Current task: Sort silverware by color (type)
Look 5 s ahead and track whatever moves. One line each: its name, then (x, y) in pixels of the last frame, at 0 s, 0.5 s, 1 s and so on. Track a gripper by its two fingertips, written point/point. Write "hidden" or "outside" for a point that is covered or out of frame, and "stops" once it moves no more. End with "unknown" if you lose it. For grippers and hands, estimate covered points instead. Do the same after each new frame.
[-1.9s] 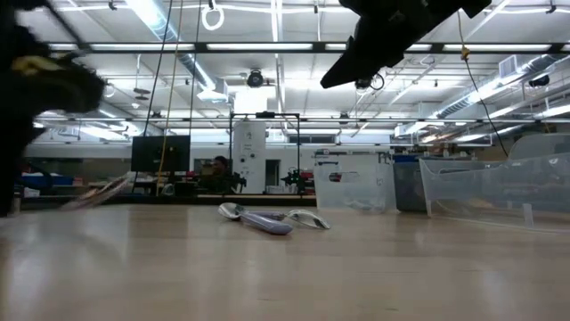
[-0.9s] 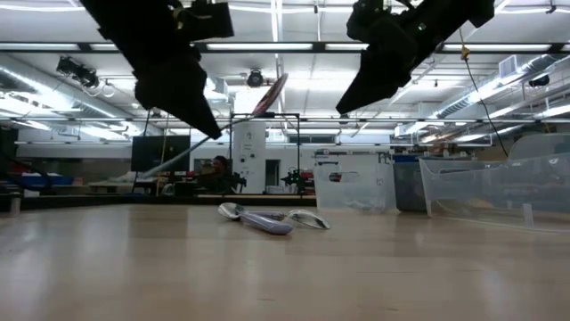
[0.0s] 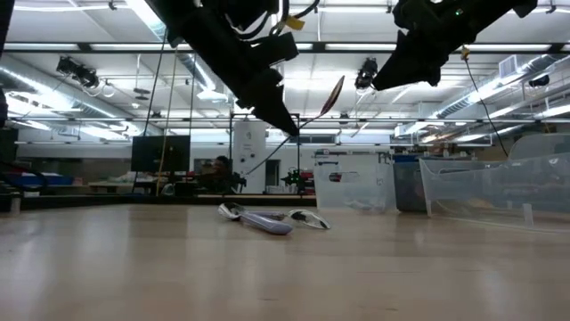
teal-handled spoon with purple bowl: (298, 128) (305, 131) (319, 90) (323, 59) (326, 31) (328, 29) (342, 52) (389, 110) (422, 141) (441, 160) hidden
robot's left gripper: (296, 132)/(296, 132) (303, 134)/(303, 135) (319, 97)/(320, 97) (324, 58)/(325, 58) (326, 24)/(327, 23) (329, 19)/(330, 17) (320, 49)/(325, 45) (292, 130)/(296, 130) (281, 144)/(284, 145) (278, 148)/(281, 148) (259, 167)/(256, 169)
robot's right gripper: (374, 85)/(376, 89) (375, 93)/(379, 97) (346, 92)/(351, 95) (328, 62)/(337, 66) (322, 45)/(328, 48) (319, 39)/(320, 40) (331, 60)/(332, 60) (392, 127)/(393, 127) (433, 160)/(434, 160) (448, 182)/(454, 183) (402, 149)/(410, 150)

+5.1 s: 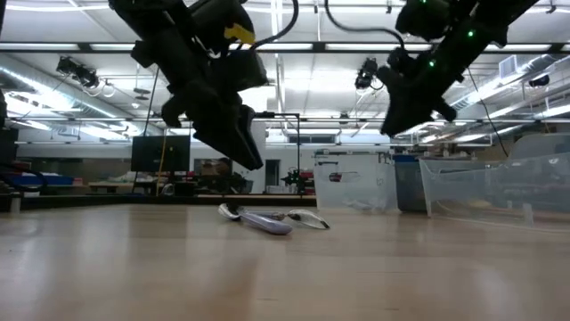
lavender-handled metal spoon: (255, 219) (255, 219) (256, 219) (258, 218) (277, 217) (346, 216) (380, 224) (380, 224) (390, 224) (389, 210) (377, 179)
robot's left gripper: (259, 167)/(254, 168) (250, 171)/(236, 174) (263, 191)/(246, 194) (245, 225)/(230, 227) (228, 213)/(224, 214) (266, 160)/(265, 160) (309, 155)/(305, 153) (362, 204)/(371, 205) (358, 240)/(359, 248) (346, 216)/(346, 217) (361, 183)/(361, 184)
robot's right gripper: (383, 135)/(390, 138) (367, 114)/(372, 119) (369, 105)/(373, 111) (368, 99)/(372, 105) (369, 99)/(373, 106) (374, 106)/(379, 112) (383, 120)/(388, 124) (388, 118)/(392, 123) (395, 111)/(397, 117) (418, 92)/(416, 105) (422, 155)/(414, 162)

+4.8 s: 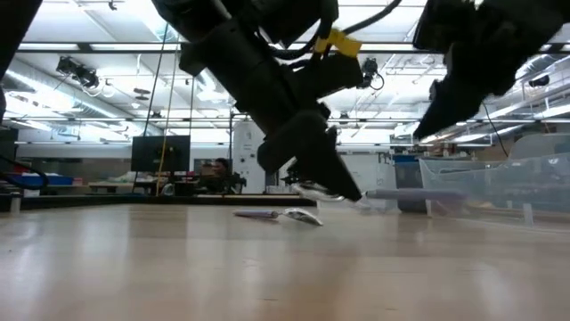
lavender-handled metal spoon: (378, 193) (376, 163) (374, 145) (372, 145) (368, 143) (362, 148) (358, 164) (358, 181) (358, 197) (358, 203) (358, 204)
robot's left gripper: (355, 196)/(355, 197) (364, 156)/(364, 156) (366, 146)/(366, 147) (330, 124)/(333, 128) (299, 164)/(297, 171) (292, 172)/(286, 182) (270, 156)/(263, 165) (251, 168)/(241, 176) (235, 178)/(221, 186) (230, 182)/(217, 189) (239, 181)/(226, 188)
robot's right gripper: (422, 128)/(416, 138) (408, 161)/(401, 165) (396, 167)/(395, 168) (393, 168)/(394, 169) (366, 151)/(370, 153) (366, 161)/(369, 162) (351, 165)/(353, 167) (350, 167)/(356, 172) (342, 163)/(354, 174) (342, 137)/(352, 150) (346, 106)/(356, 120)

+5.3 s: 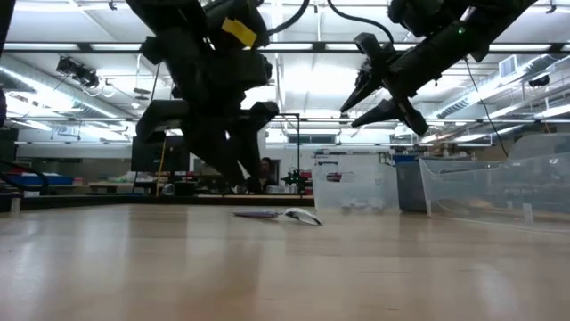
lavender-handled metal spoon: (279, 216) (279, 216) (279, 216) (287, 196) (297, 172) (313, 157) (332, 149) (352, 141) (354, 176) (352, 203) (353, 204)
robot's left gripper: (258, 178)/(241, 183) (288, 203)/(272, 211) (290, 218)/(275, 224) (284, 220)/(282, 221) (299, 175)/(298, 175) (327, 141)/(327, 141) (344, 93)/(344, 93) (365, 111)/(365, 111) (358, 154)/(361, 152) (353, 131)/(359, 125) (293, 88)/(293, 79)
robot's right gripper: (341, 111)/(351, 125) (339, 102)/(349, 117) (336, 88)/(345, 105) (340, 85)/(349, 103) (348, 81)/(357, 99) (357, 61)/(367, 77) (388, 30)/(395, 40) (394, 38)/(400, 44) (390, 42)/(396, 48) (398, 46)/(402, 53) (411, 36)/(411, 37)

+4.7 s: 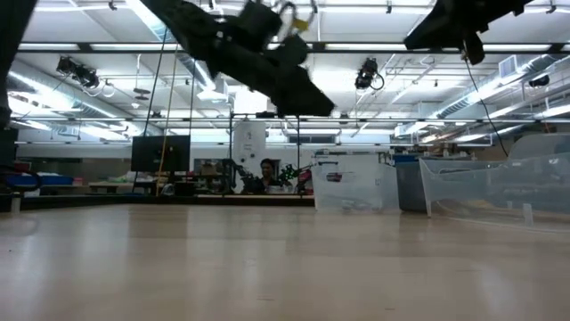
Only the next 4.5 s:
robot's left gripper: (334, 114)/(337, 108) (262, 83)/(259, 72) (199, 75)/(191, 63) (165, 92)/(156, 80) (156, 82)/(144, 70) stops
robot's right gripper: (404, 46)/(407, 50) (408, 47)/(408, 47) (403, 84)/(403, 85) (422, 101)/(422, 101) (423, 103)/(423, 104) (426, 122)/(426, 123) stops

